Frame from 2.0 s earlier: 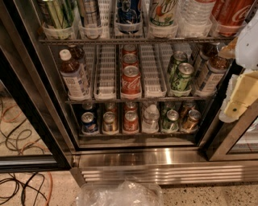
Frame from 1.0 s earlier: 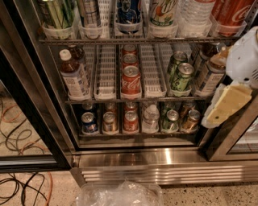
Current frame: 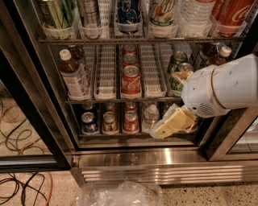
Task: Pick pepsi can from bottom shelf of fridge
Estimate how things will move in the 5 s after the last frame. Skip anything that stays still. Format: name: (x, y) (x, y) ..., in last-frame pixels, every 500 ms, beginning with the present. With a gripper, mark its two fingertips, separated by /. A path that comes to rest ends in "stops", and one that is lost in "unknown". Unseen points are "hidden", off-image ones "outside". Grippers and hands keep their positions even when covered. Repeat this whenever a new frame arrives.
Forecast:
robot gripper: (152, 135)/(172, 75) (141, 141)/(167, 86) (131, 148)/(161, 98) (122, 150)/(157, 106) (117, 144)/(156, 108) (113, 140)/(155, 110) (110, 143)/(152, 115) (97, 162)/(140, 132) (86, 179)/(131, 146) (91, 176)/(133, 150) (90, 176)/(133, 152)

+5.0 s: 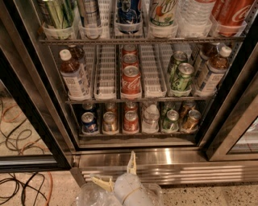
robot gripper: (90, 176)/(133, 152) (87, 174)/(131, 151) (83, 170)/(125, 151) (76, 172)/(118, 154) (76, 174)/(117, 153) (77, 172)/(117, 148) (77, 171)/(117, 147) (79, 166)/(113, 147) (77, 168)/(114, 147) (77, 163)/(112, 142) (76, 159)/(110, 137)

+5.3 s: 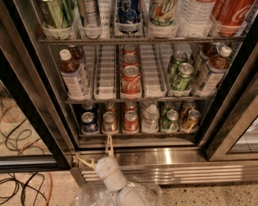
robot gripper: (76, 155)/(109, 134) (77, 144)/(101, 129) (76, 139)/(98, 125) (76, 136)/(98, 122) (77, 132)/(96, 120) (78, 127)/(95, 117) (78, 126)/(95, 116) (78, 124)/(95, 115) (78, 123)/(94, 113) stops

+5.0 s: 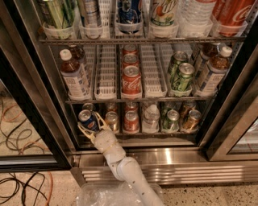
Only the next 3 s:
blue pepsi can: (88, 120) (87, 122) (86, 125) (89, 132) (93, 139) (96, 146) (98, 151)
robot gripper: (78, 123)/(96, 112) (77, 126)/(93, 114) (77, 130)/(92, 116) (80, 138)/(94, 124) (84, 147)/(97, 131) (88, 154)/(100, 137) (90, 159)/(102, 141)

